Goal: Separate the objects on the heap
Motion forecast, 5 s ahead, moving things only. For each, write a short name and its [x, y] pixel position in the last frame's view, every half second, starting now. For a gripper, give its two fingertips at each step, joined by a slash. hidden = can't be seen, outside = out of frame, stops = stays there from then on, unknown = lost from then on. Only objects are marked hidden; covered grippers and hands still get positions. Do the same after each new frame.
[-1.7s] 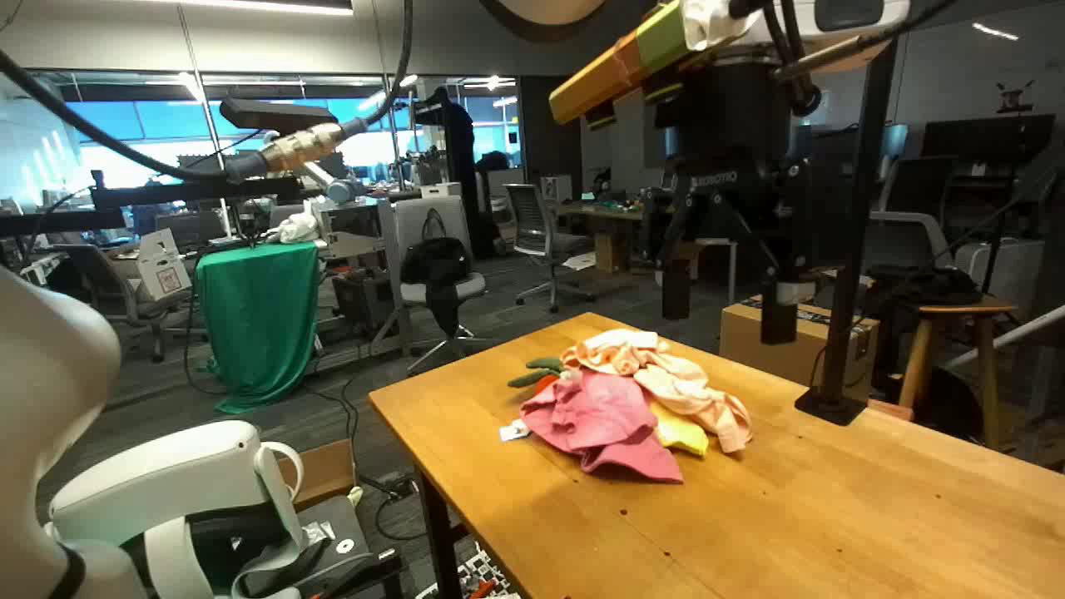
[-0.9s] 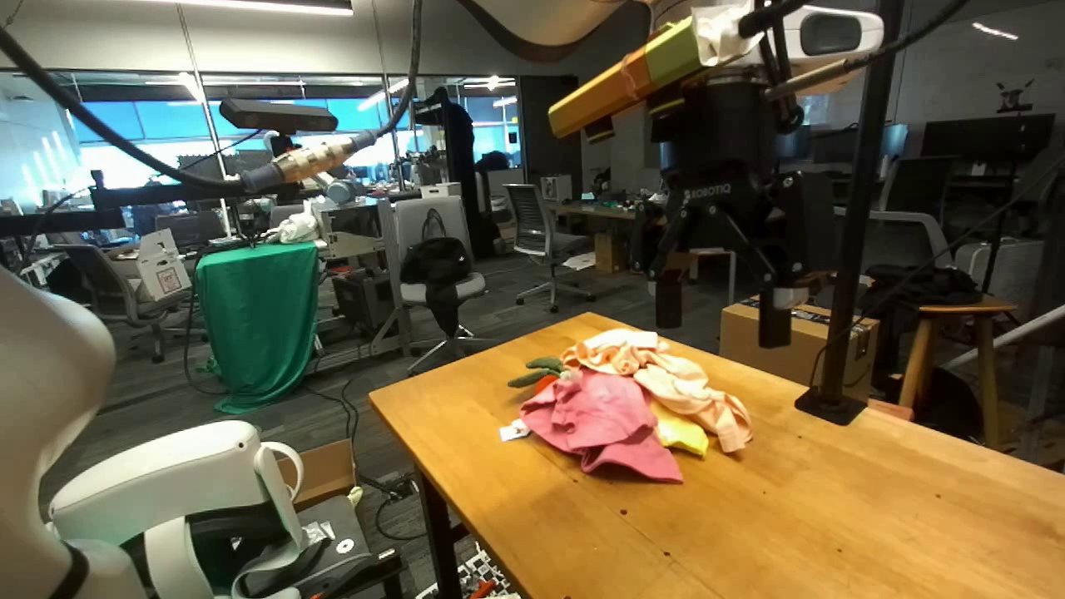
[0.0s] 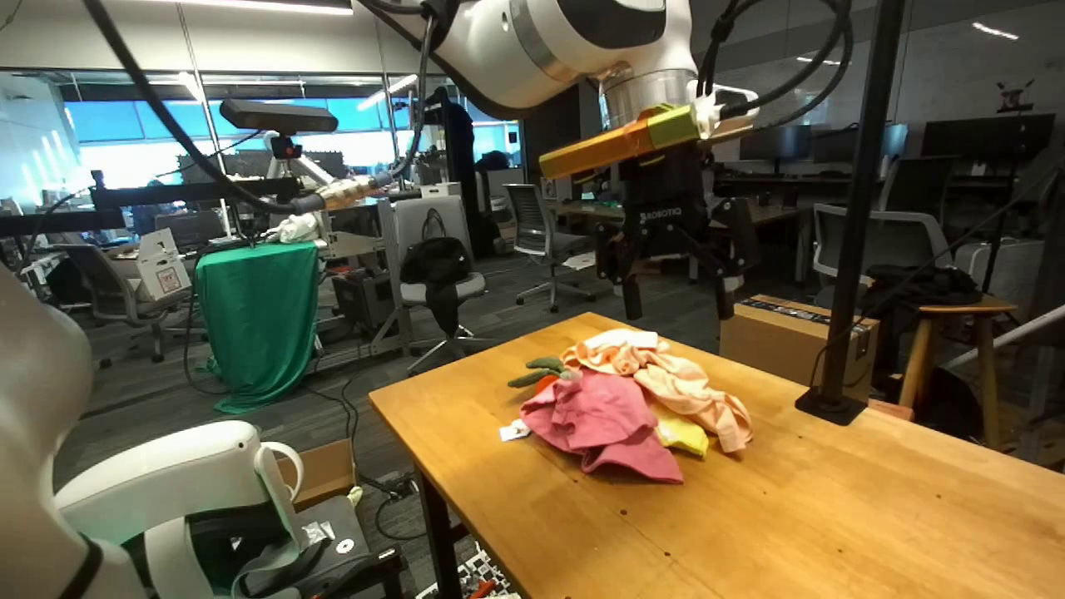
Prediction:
gripper: [728, 317]/[642, 320] [687, 328]/[609, 330] [637, 352]/[569, 351] [612, 375]/[545, 371] [607, 386]/[540, 382] [612, 391]/[545, 392] [617, 385]/[551, 390] [608, 391]/[563, 394] [592, 393]/[584, 394] [597, 390]/[590, 390] [622, 365]/[614, 366]

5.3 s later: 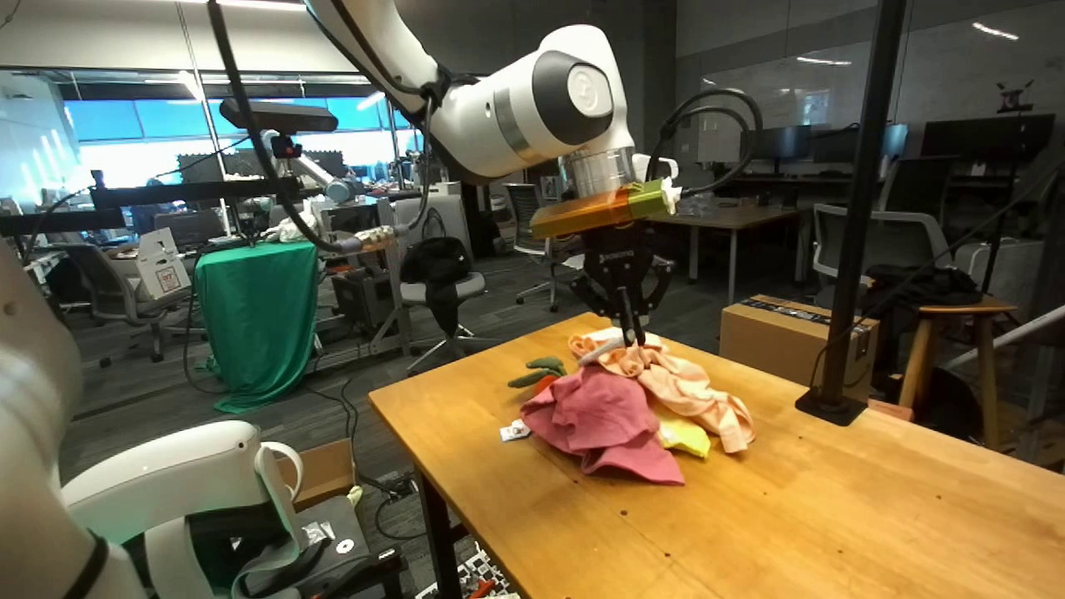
white rope: [607, 353] [638, 333] [676, 316] [737, 296] [810, 286] [871, 326] [924, 473] [965, 589] [1007, 578] [1048, 566] [1045, 566]
peach cloth: [667, 381] [674, 381] [679, 381] [686, 383] [694, 389] stops
gripper: [641, 344]/[633, 345] [681, 309]/[672, 310] [725, 273]/[716, 273] [798, 237]/[787, 238] [904, 201]/[890, 201] [1059, 143]/[1040, 144] outside outside outside outside outside

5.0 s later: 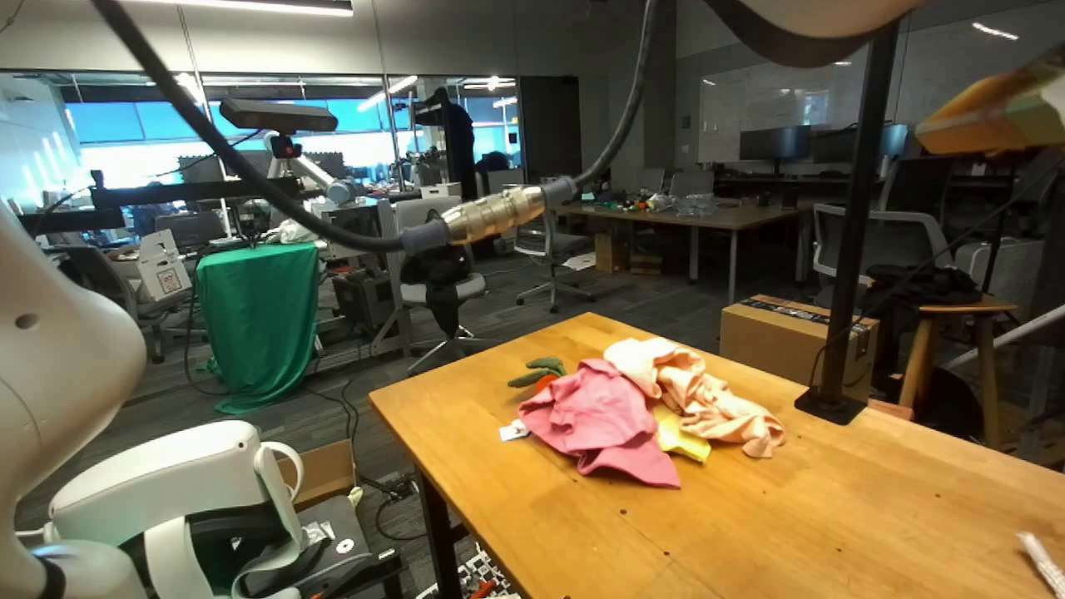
gripper: outside outside outside outside outside outside/[988, 481] [884, 418]/[812, 379] [783, 354]/[717, 338] [733, 323]/[671, 316] [704, 327]/[646, 317] [679, 340]/[623, 329]

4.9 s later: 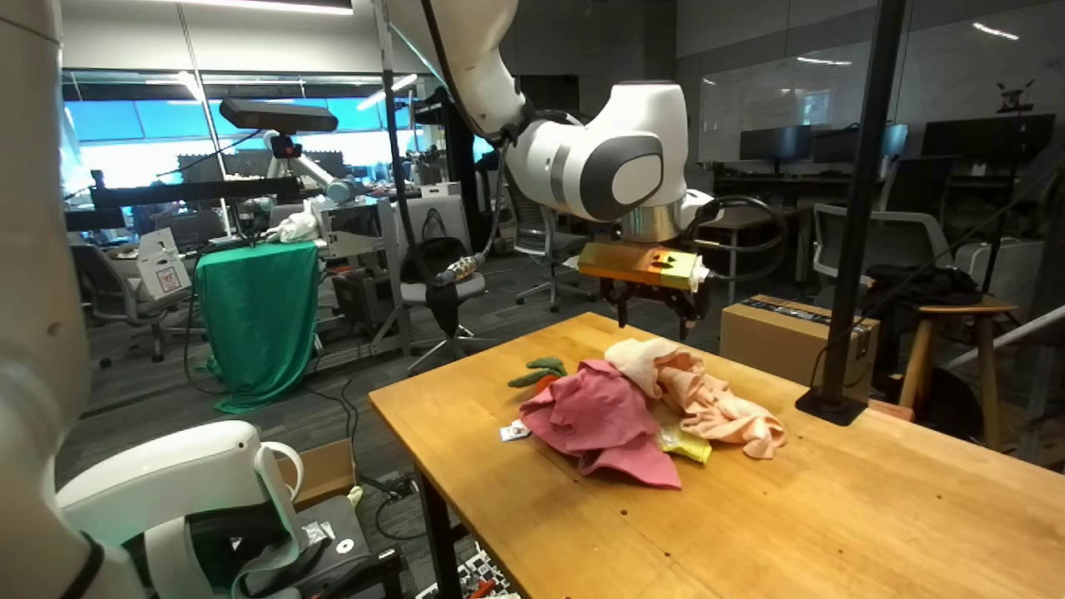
peach cloth: [697, 393] [697, 393] [697, 393] [697, 393] [699, 392] [701, 389] [703, 378] [720, 357] [744, 339] [806, 332] [869, 326]
gripper: [683, 336]/[627, 325] [661, 366]/[604, 358] [668, 379]/[610, 376] [663, 378]/[625, 377] [659, 375]/[655, 375] [678, 358]/[675, 358] [701, 323]/[699, 323] [740, 264]/[738, 264] [805, 189]/[803, 189] [858, 136]/[855, 137] [914, 112]/[912, 112]

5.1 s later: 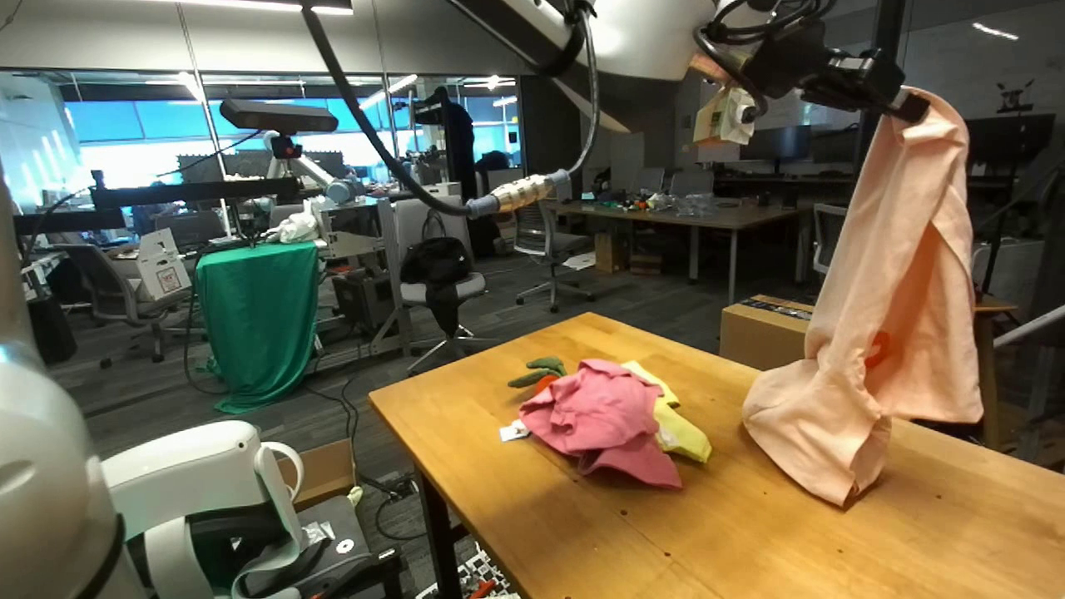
peach cloth: [875, 328] [921, 335] [885, 376] [874, 405] [862, 434] [856, 453] [856, 464] stops
gripper: [923, 109]/[921, 110] [972, 109]/[969, 109] [909, 187]/[907, 187] [905, 265]/[902, 264] [886, 327]/[884, 326] [854, 364]/[852, 362] [850, 394]/[848, 393] [873, 428]/[865, 420] [881, 436]/[849, 400] [806, 406]/[767, 363] [712, 406]/[672, 365]

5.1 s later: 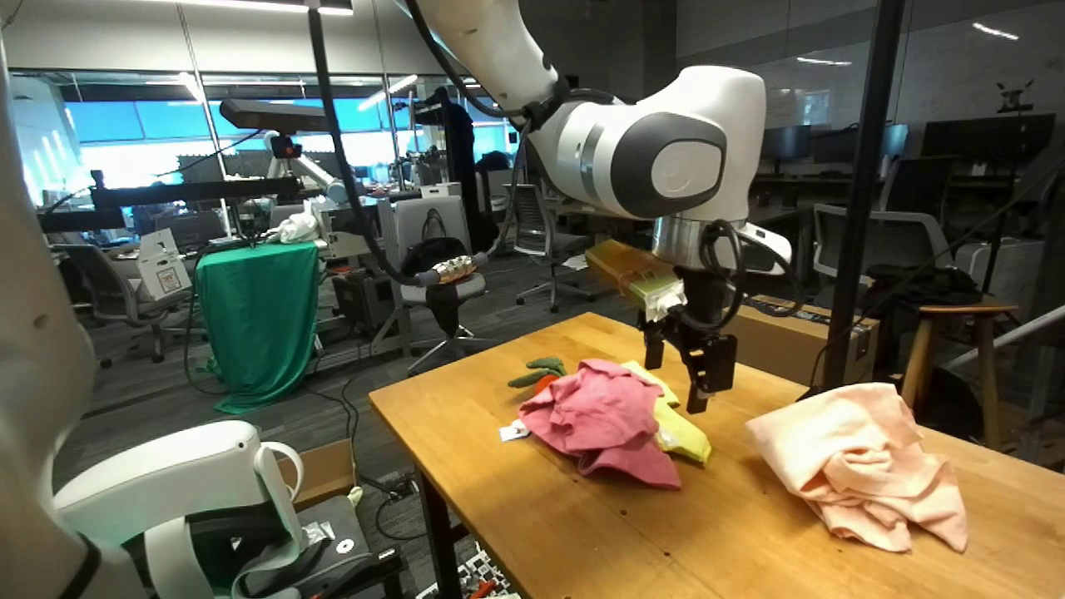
gripper: [696, 411]/[655, 371] [662, 427]/[613, 391] [649, 427]/[597, 399] [643, 416]/[589, 395] [637, 411]/[582, 397] [636, 423]/[580, 409] [623, 429]/[595, 422] [621, 424]/[615, 422] [643, 400]/[636, 398] [664, 360]/[656, 358] [644, 340]/[636, 337]

